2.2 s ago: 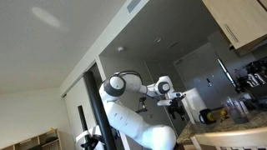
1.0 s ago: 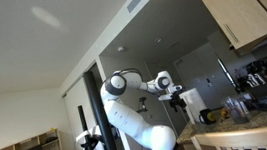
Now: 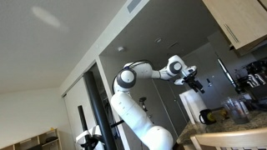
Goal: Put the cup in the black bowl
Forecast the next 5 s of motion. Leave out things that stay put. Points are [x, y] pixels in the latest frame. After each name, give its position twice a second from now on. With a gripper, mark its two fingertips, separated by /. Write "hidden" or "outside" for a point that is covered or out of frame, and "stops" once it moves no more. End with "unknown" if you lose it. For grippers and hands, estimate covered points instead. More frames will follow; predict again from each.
clear plastic cup: [237, 111] [237, 111] [237, 111] [237, 111] [237, 111] [237, 111] [237, 111] [237, 111] [237, 111] [237, 110] [241, 100]
gripper: [203, 92]/[197, 91] [214, 93]/[208, 92] [227, 95]/[222, 92] [225, 94]/[220, 91] [229, 100]/[225, 97] [230, 102]/[227, 99] [231, 103]/[228, 100] [232, 104]/[229, 101] [233, 104]/[230, 102] [232, 104]/[231, 103] [235, 101]/[234, 101]

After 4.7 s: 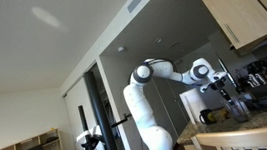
clear plastic cup: [237, 110] [243, 94] [246, 62] [236, 54] [243, 63] [245, 73] [247, 80] [251, 80] [253, 78] [254, 79] [257, 87]
gripper: [232, 104]/[232, 104] [237, 91]/[237, 91] [250, 54]/[248, 55] [242, 46]/[240, 47] [249, 59]/[247, 60] [256, 63]/[254, 63] [252, 74]/[250, 74] [259, 71]/[257, 72] [262, 69]/[260, 69] [258, 63]/[254, 63] [231, 42]/[221, 46]

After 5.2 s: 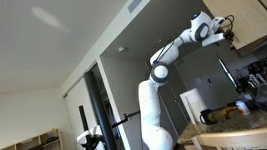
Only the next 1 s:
gripper: [232, 40]/[219, 44] [251, 41]/[236, 48] [256, 51]/[239, 59]

